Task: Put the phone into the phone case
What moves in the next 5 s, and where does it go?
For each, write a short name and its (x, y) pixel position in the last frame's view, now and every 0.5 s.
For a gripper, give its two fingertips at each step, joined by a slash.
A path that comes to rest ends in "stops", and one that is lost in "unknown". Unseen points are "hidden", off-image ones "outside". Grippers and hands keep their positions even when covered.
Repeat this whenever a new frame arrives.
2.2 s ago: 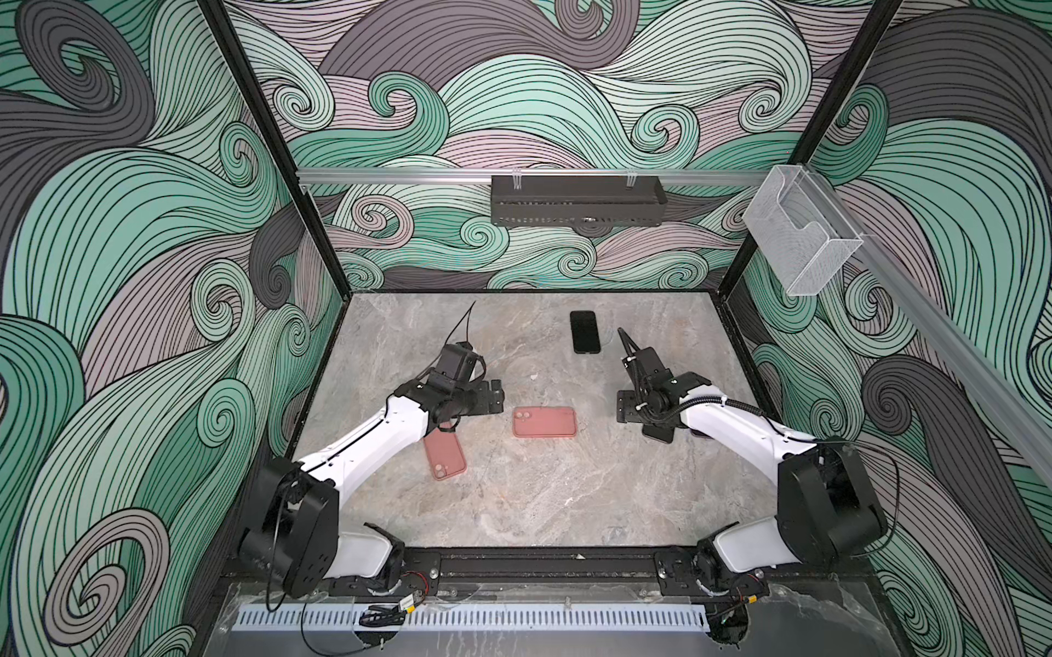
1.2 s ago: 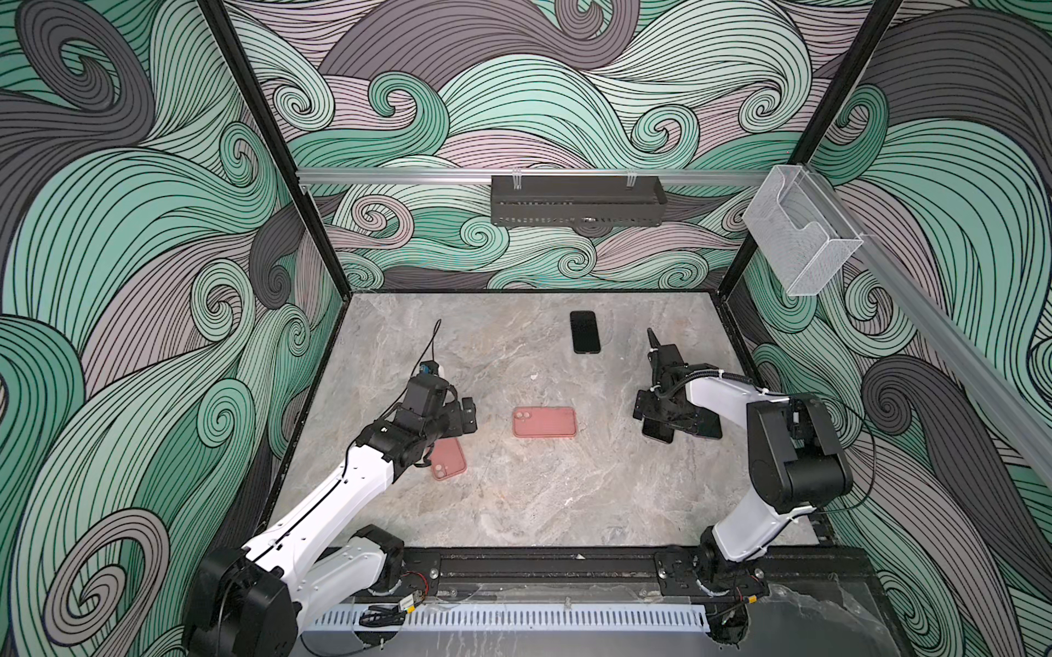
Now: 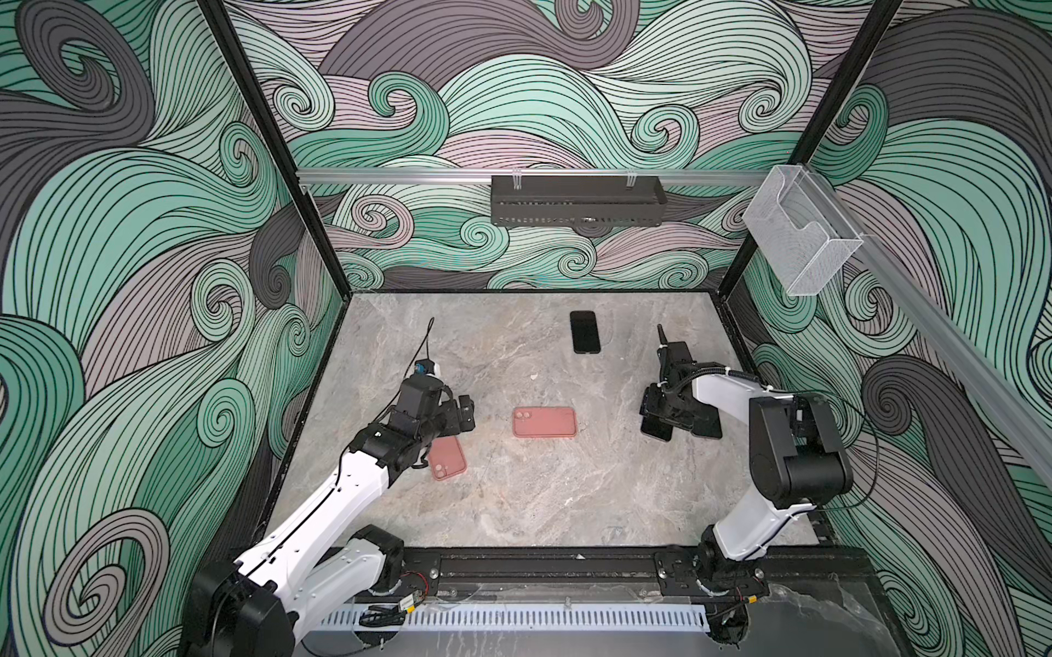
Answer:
black phone: (661, 417) (642, 405) (608, 402) (579, 407) (563, 407) (554, 407) (555, 405) (553, 399) (543, 386) (537, 374) (541, 363)
robot's left gripper: (432, 411)/(471, 404) (451, 404)/(488, 399) (493, 392)/(522, 388) (517, 396)/(537, 391) (530, 398)/(543, 393) (539, 395)/(544, 393) (542, 392)/(543, 392) (539, 387)/(541, 387) (525, 377)/(527, 376) (516, 371)/(518, 371) (520, 356)/(521, 355)
robot's right gripper: (645, 414)/(672, 423) (634, 407)/(660, 412) (596, 411)/(620, 407) (572, 422)/(594, 409) (555, 427)/(575, 409) (551, 429)/(570, 408) (552, 424)/(571, 404) (557, 425)/(585, 399) (575, 408)/(597, 404) (561, 389)/(572, 391) (560, 378)/(564, 379)

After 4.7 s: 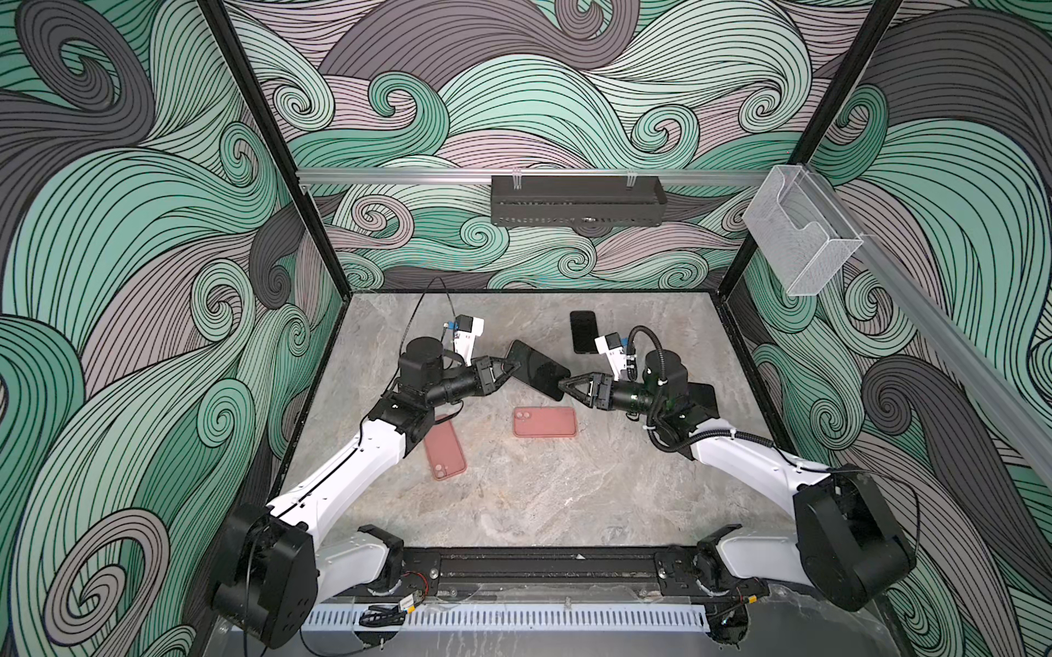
black phone: (537, 370) (544, 358) (548, 355) (551, 352) (555, 354) (566, 358) (572, 384) (566, 407) (559, 411) stops
robot's left gripper: (517, 364)/(518, 364) (521, 354)/(522, 354) (523, 350)/(524, 349) (523, 346)/(524, 346) (521, 352)/(526, 350) (502, 365)/(518, 362) (486, 391)/(507, 387) (495, 416)/(511, 411) (505, 423)/(517, 419) stops
robot's right gripper: (559, 383)/(568, 385) (561, 375)/(563, 375) (563, 367)/(563, 367) (566, 364)/(565, 364) (571, 365)/(571, 365) (578, 361)/(579, 362) (589, 389)/(590, 389) (576, 410)/(578, 410) (569, 415)/(571, 416) stops

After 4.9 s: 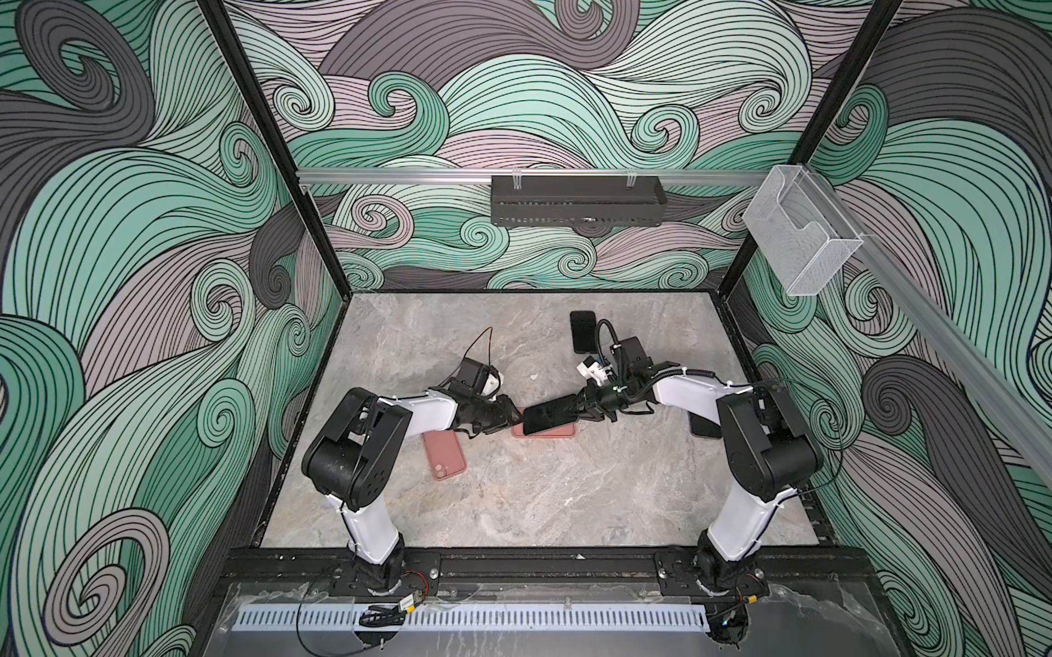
robot's right gripper: (564, 413)/(565, 414) (560, 413)/(561, 414) (558, 414)/(559, 415) (557, 413)/(558, 414) (564, 424)/(572, 427) (577, 417)/(587, 418) (576, 429)/(582, 429) stops

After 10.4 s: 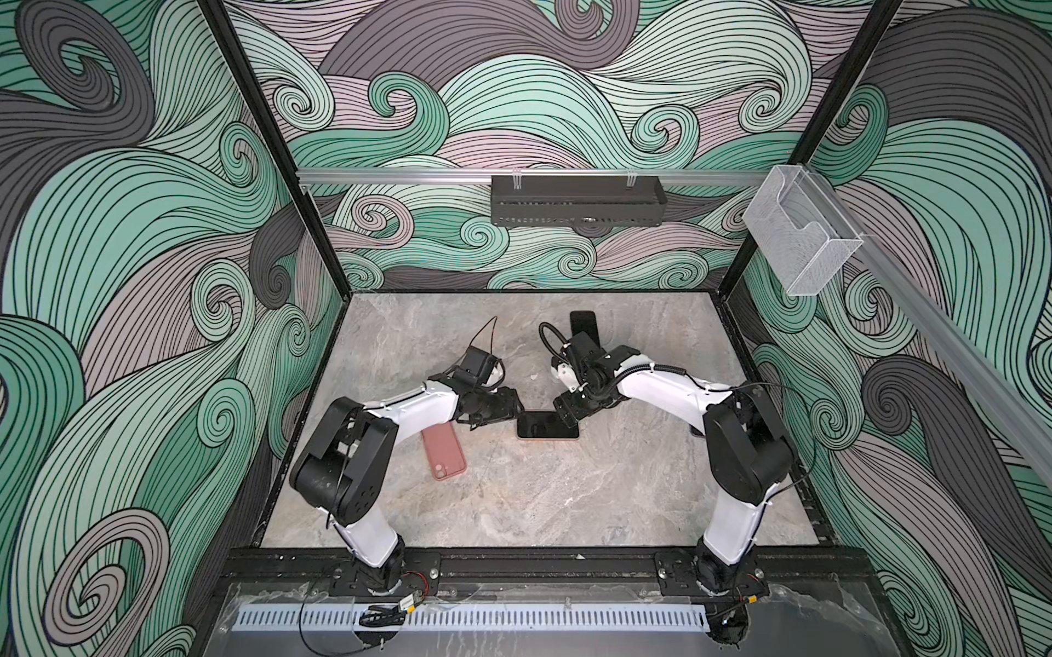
black phone: (547, 424) (547, 424) (547, 424) (547, 424) (548, 423) (548, 408) (545, 374) (558, 346) (589, 336) (611, 330) (615, 330)
pink phone case: (547, 425) (547, 425) (547, 425) (547, 425) (548, 425) (548, 410) (545, 375) (558, 348) (589, 338) (611, 332) (615, 332)
robot's left gripper: (502, 416)/(524, 411) (448, 417)/(488, 412) (399, 446)/(442, 433) (394, 449)/(437, 433) (391, 449)/(434, 433) (392, 448)/(435, 432) (399, 446)/(441, 431) stops
robot's right gripper: (561, 420)/(584, 407) (553, 435)/(566, 405) (549, 438)/(555, 406) (549, 441)/(554, 411) (549, 438)/(555, 412) (544, 424)/(562, 405) (530, 369)/(555, 363) (549, 344)/(575, 344) (586, 328)/(611, 331) (603, 327)/(627, 330) (605, 330)/(629, 332)

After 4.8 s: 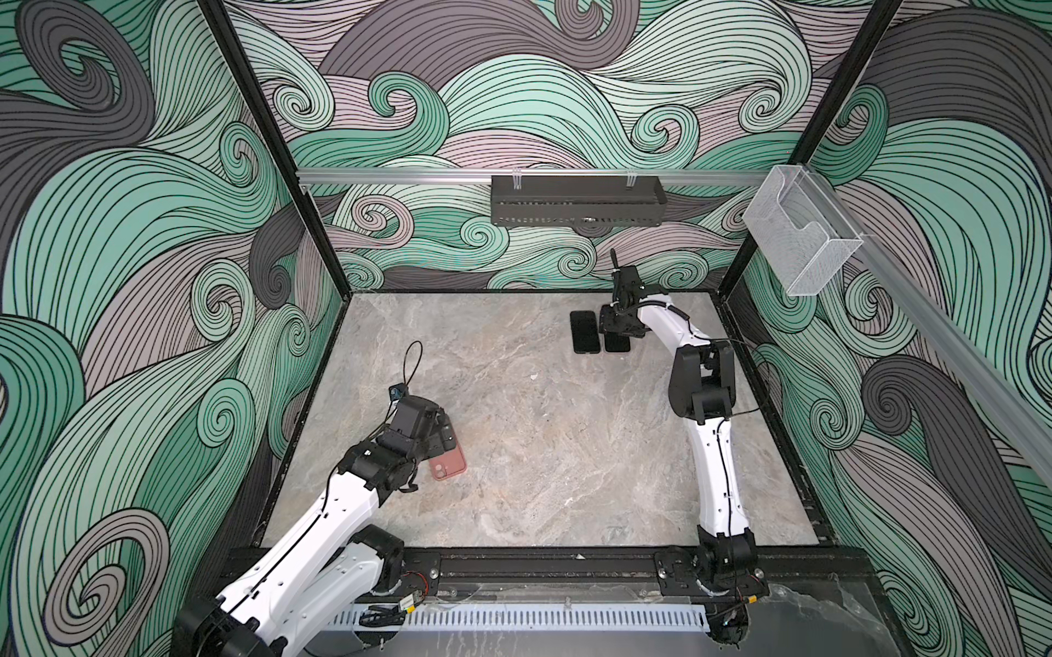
pink phone case: (442, 447) (442, 447) (442, 447) (442, 447) (442, 447) (442, 447) (442, 447) (455, 440) (488, 417) (527, 408) (536, 430)
robot's left gripper: (403, 440)/(445, 426) (407, 439)/(448, 425) (410, 439)/(451, 425) (410, 440)/(451, 426) (406, 445)/(444, 431) (409, 450)/(434, 440) (418, 460)/(434, 454) (441, 447)/(442, 447) (475, 416)/(475, 416) (513, 392)/(513, 393) (532, 422)/(532, 423)
robot's right gripper: (606, 329)/(630, 331) (605, 328)/(629, 331) (604, 328)/(628, 331) (600, 328)/(629, 332) (613, 319)/(644, 323) (615, 372)/(642, 375) (606, 389)/(632, 389) (606, 393)/(632, 392) (614, 400)/(641, 399) (621, 408)/(650, 409) (625, 413)/(655, 415)

